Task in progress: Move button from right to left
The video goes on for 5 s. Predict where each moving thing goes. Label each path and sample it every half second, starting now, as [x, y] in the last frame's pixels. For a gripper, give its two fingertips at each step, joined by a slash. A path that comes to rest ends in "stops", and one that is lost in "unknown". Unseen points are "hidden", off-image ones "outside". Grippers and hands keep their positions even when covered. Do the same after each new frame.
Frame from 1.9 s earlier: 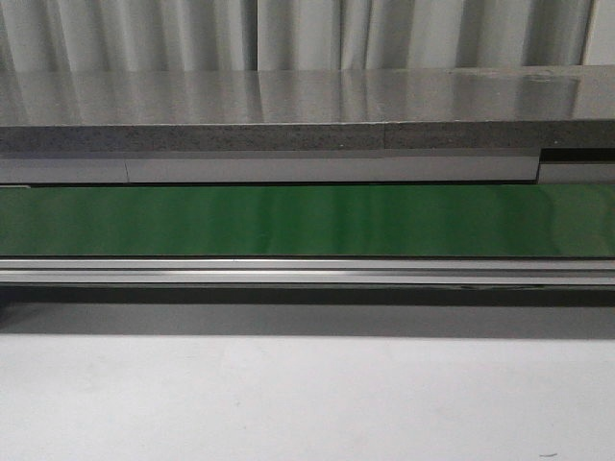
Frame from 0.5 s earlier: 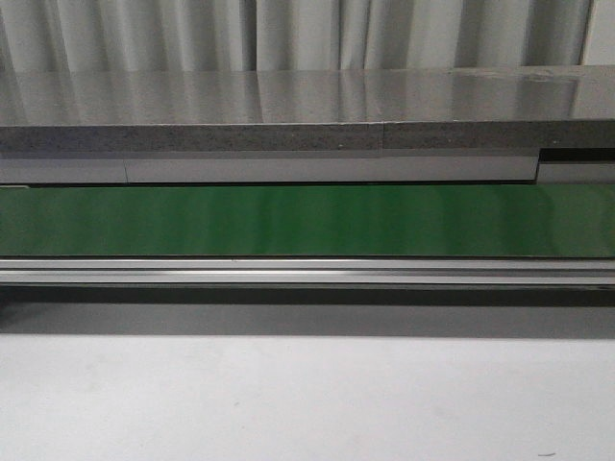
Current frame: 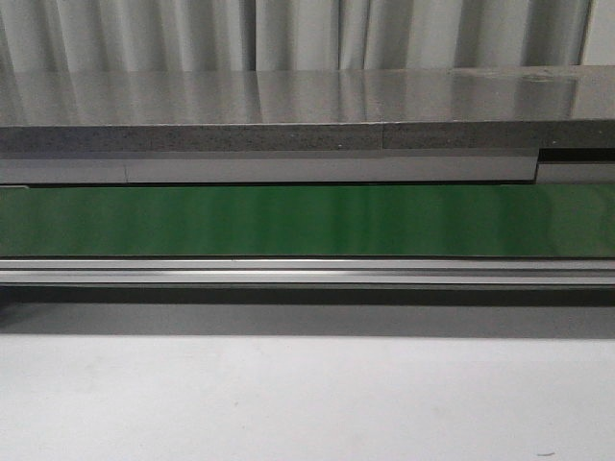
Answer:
yellow-capped push button with black body: hidden hidden hidden hidden [613, 201] [595, 201] [554, 201] [510, 201] [466, 201] [423, 201] [379, 201]

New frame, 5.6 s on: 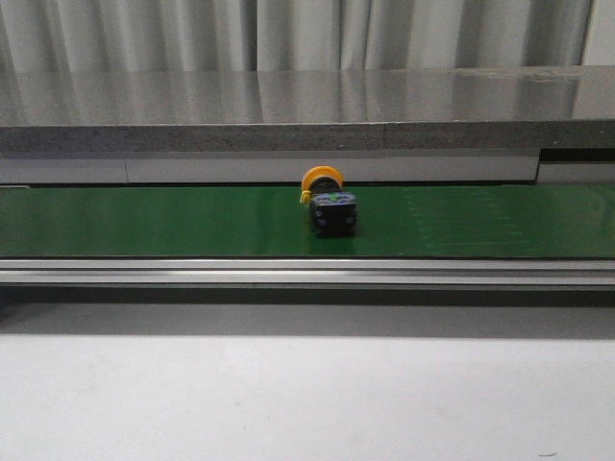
yellow-capped push button with black body: [329, 201] [285, 201] [244, 201] [203, 201] [162, 201] [122, 201] [88, 194] hidden hidden hidden hidden
black gripper: outside outside outside outside [36, 146]/[137, 143] [66, 197]/[151, 197] [62, 209]/[112, 208] outside outside outside outside

